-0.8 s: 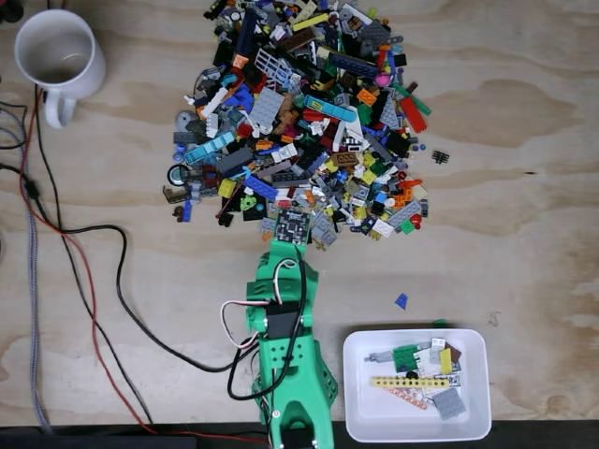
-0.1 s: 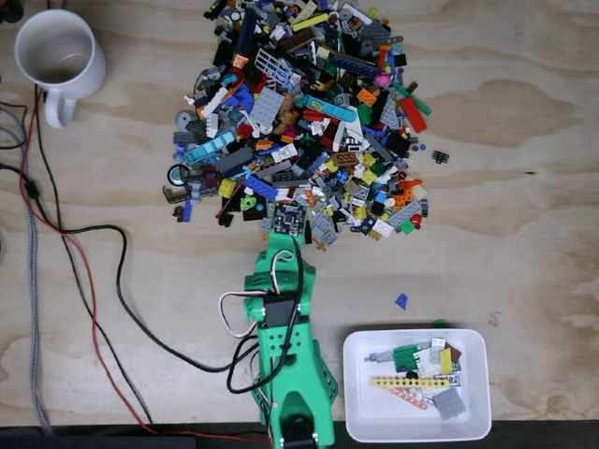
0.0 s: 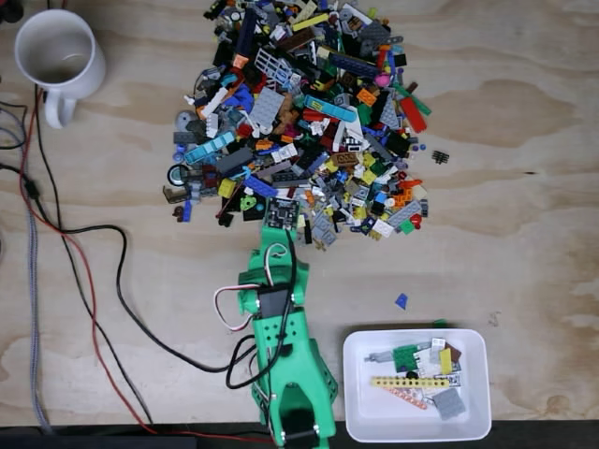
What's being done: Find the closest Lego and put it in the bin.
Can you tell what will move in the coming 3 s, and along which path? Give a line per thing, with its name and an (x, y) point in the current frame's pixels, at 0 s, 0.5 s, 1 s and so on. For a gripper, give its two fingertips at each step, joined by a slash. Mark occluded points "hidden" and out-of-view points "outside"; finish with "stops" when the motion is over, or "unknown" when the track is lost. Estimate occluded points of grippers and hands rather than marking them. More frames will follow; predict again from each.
gripper: (281, 267)/(270, 263) (235, 247)/(222, 238) (237, 238)/(224, 231) (241, 227)/(233, 223) (251, 228)/(244, 224) (384, 289)/(380, 281) (427, 378)/(425, 363)

